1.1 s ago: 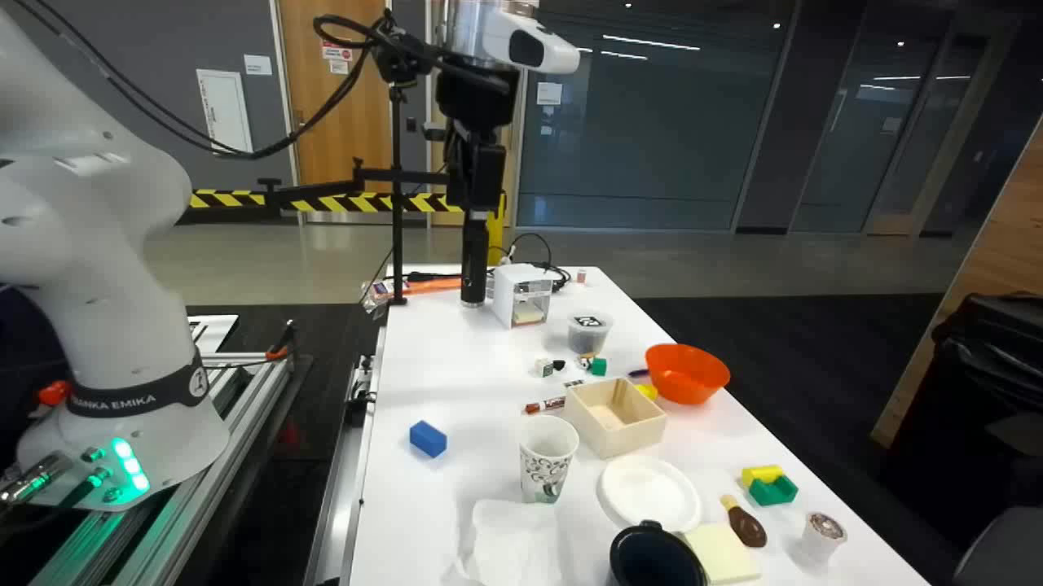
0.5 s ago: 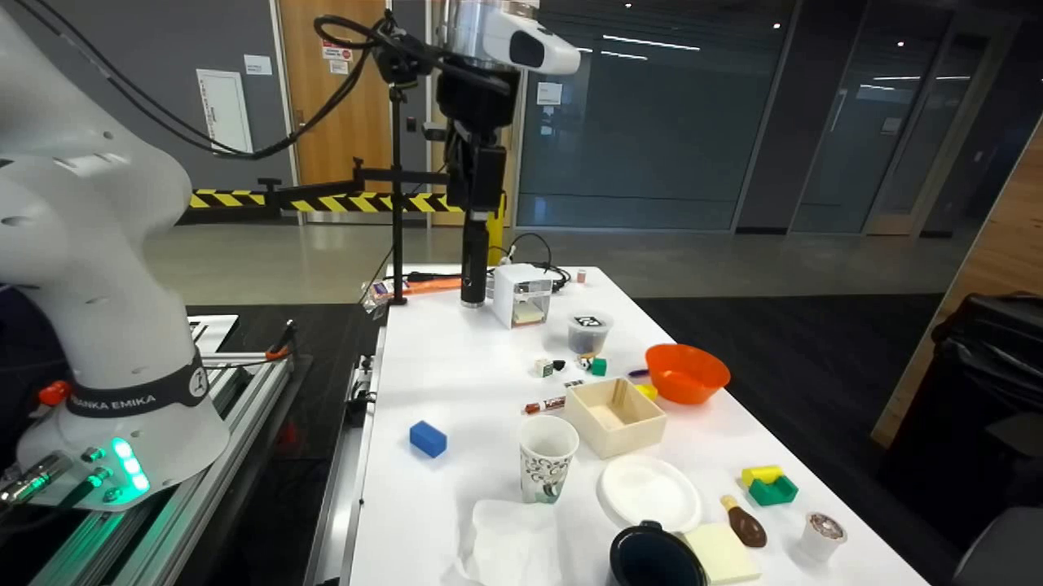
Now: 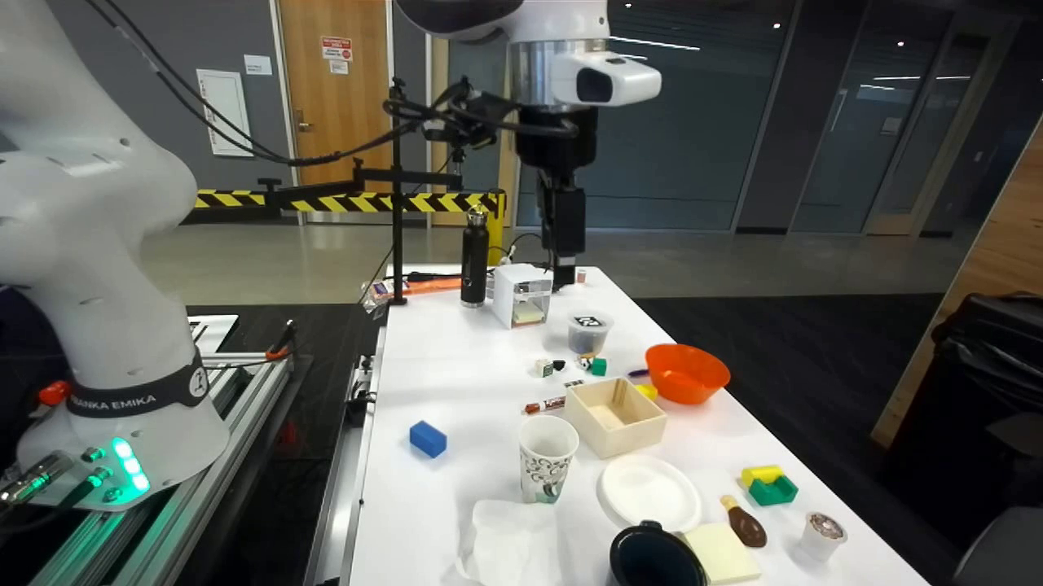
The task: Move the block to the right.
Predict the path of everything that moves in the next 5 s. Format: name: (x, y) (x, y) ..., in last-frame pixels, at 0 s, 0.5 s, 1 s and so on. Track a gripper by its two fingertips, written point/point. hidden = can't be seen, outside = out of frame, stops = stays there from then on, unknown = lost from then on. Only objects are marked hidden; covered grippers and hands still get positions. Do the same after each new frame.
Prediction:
gripper: (564, 283)/(553, 251) (617, 357)/(625, 312) (592, 471)/(643, 412) outside/(632, 535) outside/(631, 577) outside outside outside outside outside outside

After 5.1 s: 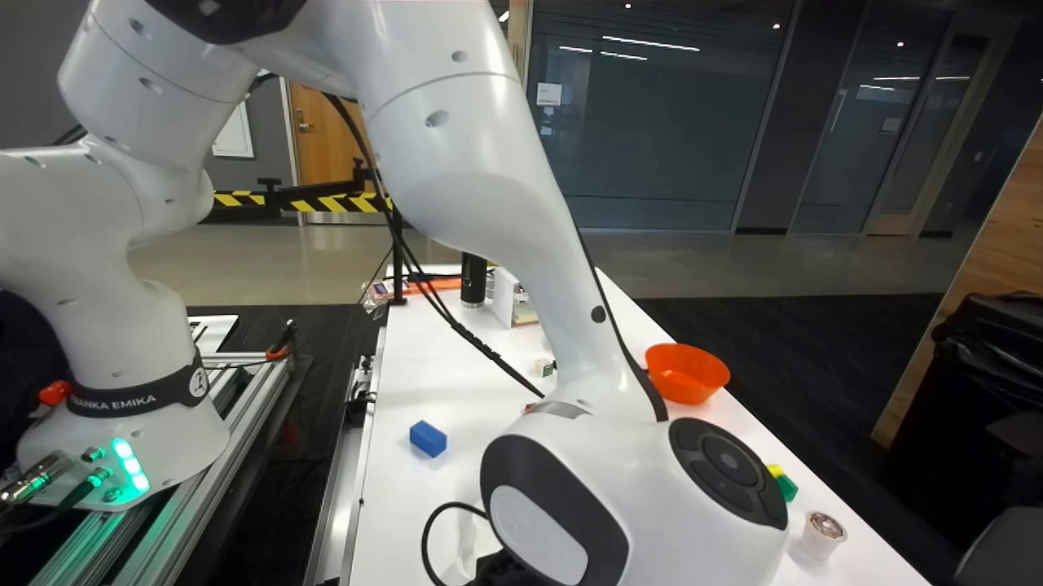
gripper: outside outside outside outside outside outside outside outside outside outside (559, 574)/(597, 518)

